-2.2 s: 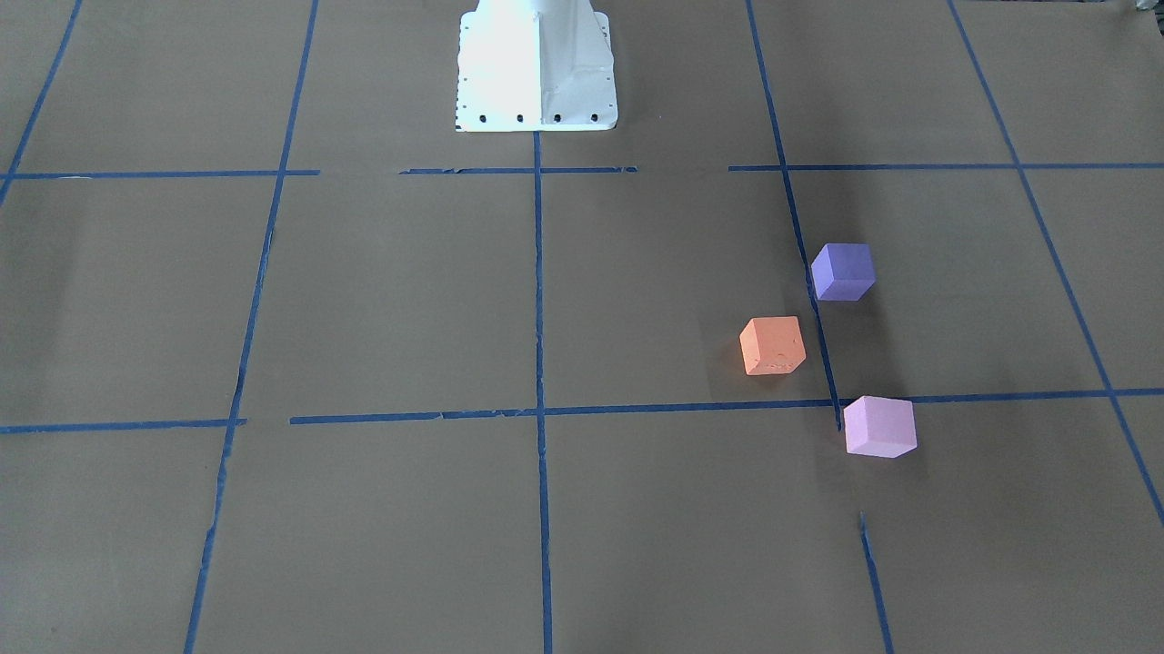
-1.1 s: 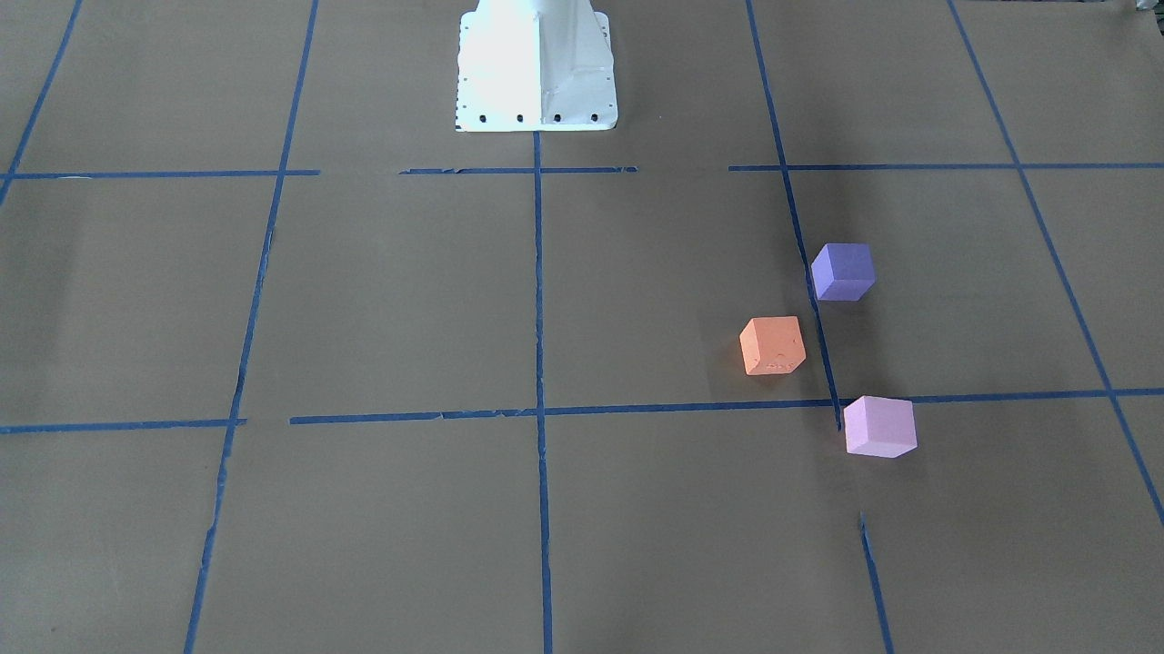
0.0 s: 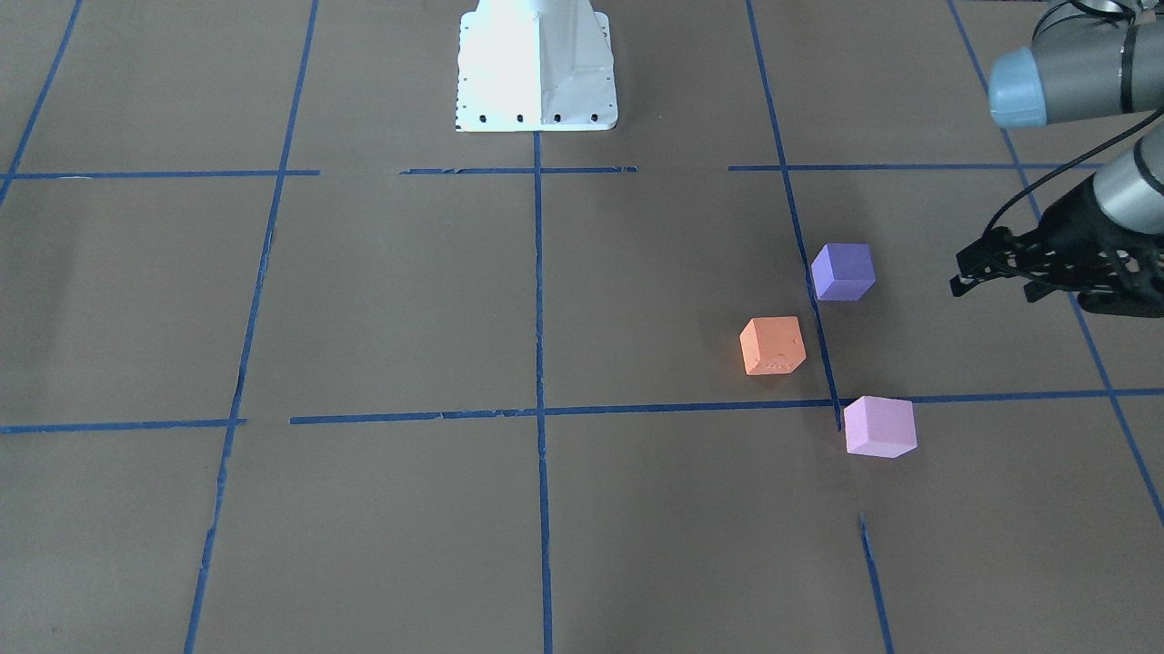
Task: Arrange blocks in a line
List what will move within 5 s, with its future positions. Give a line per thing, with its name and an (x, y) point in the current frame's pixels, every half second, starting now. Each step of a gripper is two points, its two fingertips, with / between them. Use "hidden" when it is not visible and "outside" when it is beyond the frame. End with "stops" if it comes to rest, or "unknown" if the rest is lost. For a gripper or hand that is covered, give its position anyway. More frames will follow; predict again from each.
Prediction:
orange block: (773, 345) (773, 345) (773, 345) (773, 345) (773, 345) (773, 345) (773, 345) (806, 347) (835, 350) (853, 351) (871, 353)
robot's left gripper: (1020, 296)/(952, 290) (865, 303)/(802, 302) (846, 317)/(782, 325) (821, 328)/(759, 336) (813, 335)/(752, 343) (803, 340)/(744, 347) (795, 341)/(739, 347) (797, 345)/(757, 348) (882, 336)/(840, 337) (924, 333)/(882, 334) (912, 350)/(873, 351)

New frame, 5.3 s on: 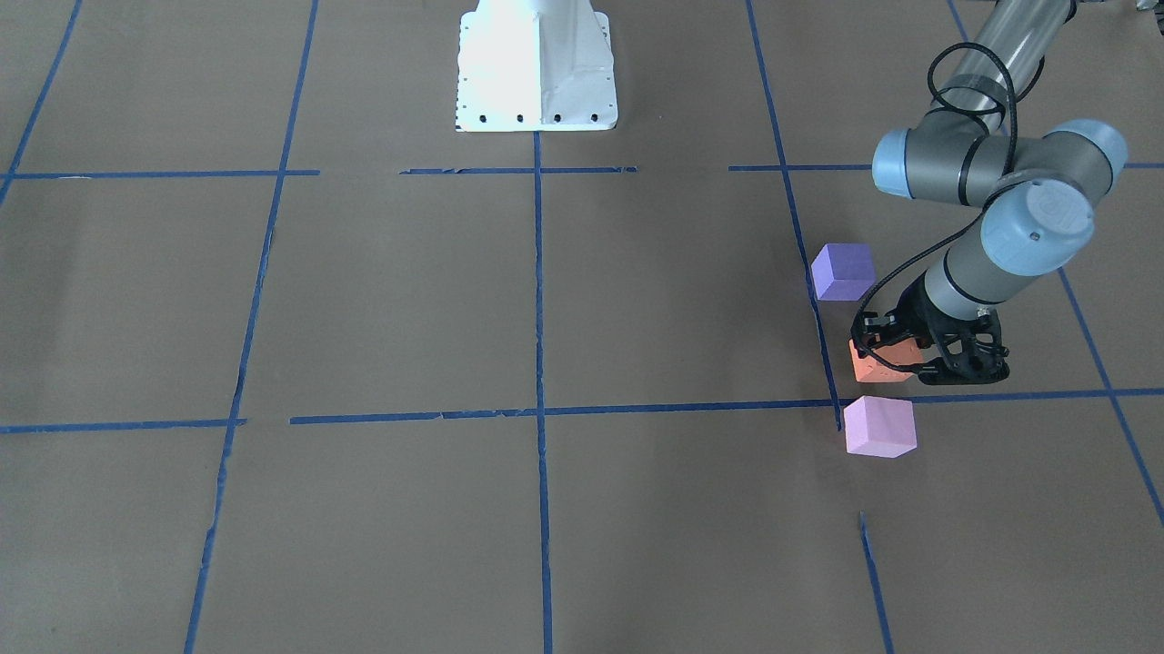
robot's left gripper: (898, 352)/(859, 352) (884, 348)/(846, 348) (879, 347)/(841, 347) (877, 346)/(840, 346) (878, 345)/(835, 344) (888, 344)/(829, 343) (892, 340)/(831, 337) (944, 331)/(878, 334) (1072, 340)/(996, 340) outside outside

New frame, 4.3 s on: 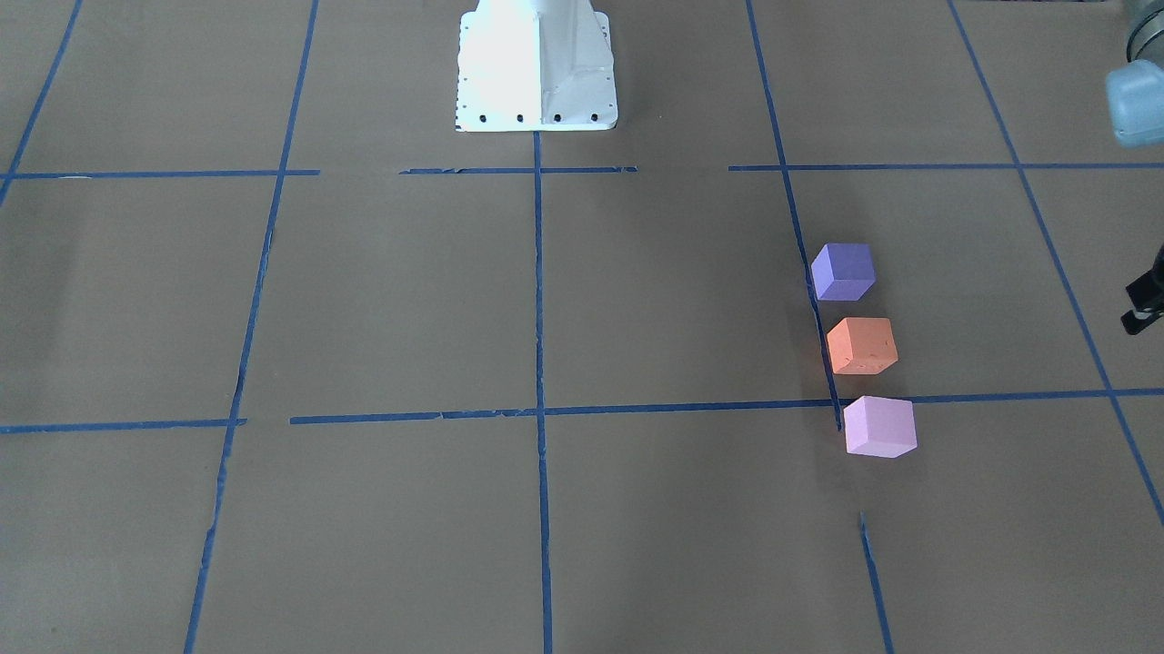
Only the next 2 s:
robot's left gripper: outside/(1129, 328) outside outside outside outside

